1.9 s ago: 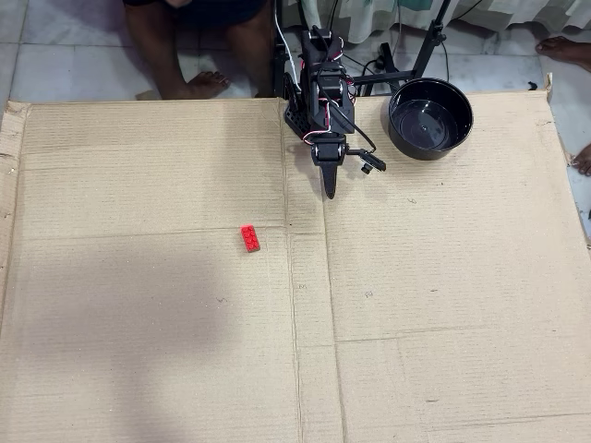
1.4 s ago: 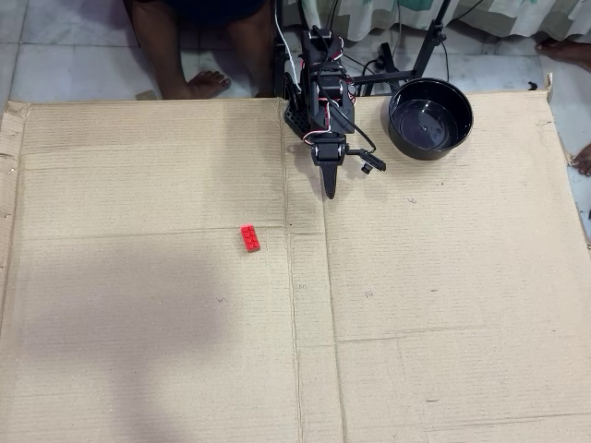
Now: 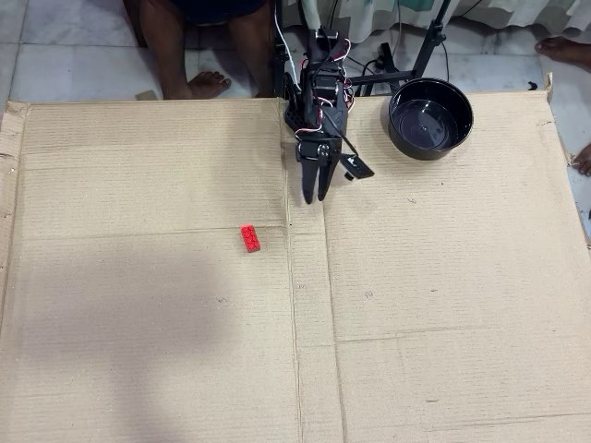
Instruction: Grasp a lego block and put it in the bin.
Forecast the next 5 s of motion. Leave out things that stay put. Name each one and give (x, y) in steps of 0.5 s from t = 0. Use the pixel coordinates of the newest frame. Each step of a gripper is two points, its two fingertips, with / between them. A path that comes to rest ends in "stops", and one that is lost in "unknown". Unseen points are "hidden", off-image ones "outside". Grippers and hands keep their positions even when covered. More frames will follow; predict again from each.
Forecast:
red lego block: (250, 238) (250, 238) (250, 238) (250, 238) (250, 238) (250, 238) (251, 238) (254, 238) (256, 238) (269, 234) (301, 223)
gripper: (320, 203)/(311, 205) (291, 198)/(259, 190) (282, 211)/(245, 200) (259, 245)/(221, 237) (252, 240)/(219, 245) (259, 230)/(226, 240) (260, 235)/(228, 246) (258, 235)/(239, 241) (257, 237)/(248, 240) (261, 237)/(252, 240) (295, 222)/(285, 225)

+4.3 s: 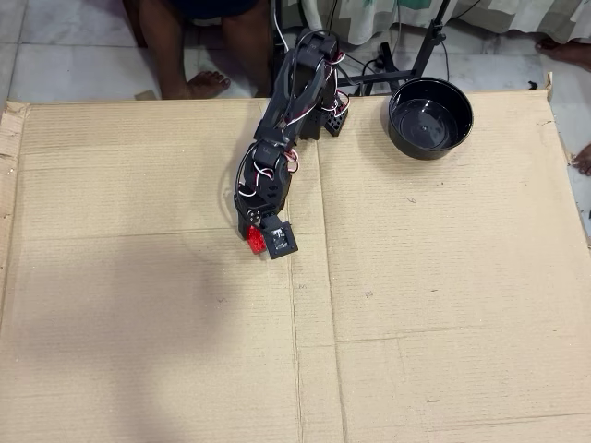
red lego block: (256, 239) (288, 227) (337, 209) (407, 169) (443, 114) (452, 77) (456, 81) (423, 114) hidden (403, 112) (403, 112)
gripper: (257, 239)/(248, 242) (279, 225)/(270, 228) (330, 217)/(321, 219) (410, 173)/(400, 178) (451, 113)/(444, 121) (451, 78)/(448, 88) (468, 62)/(468, 72) (470, 84)/(466, 102) (462, 115)/(453, 132) (405, 184)/(387, 193) (357, 207)/(338, 210)

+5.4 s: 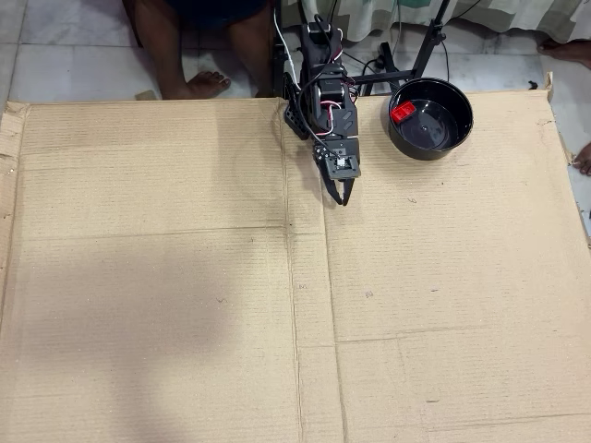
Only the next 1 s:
gripper: (342, 207)/(341, 207) (329, 202)/(329, 202) (325, 200)/(325, 200)

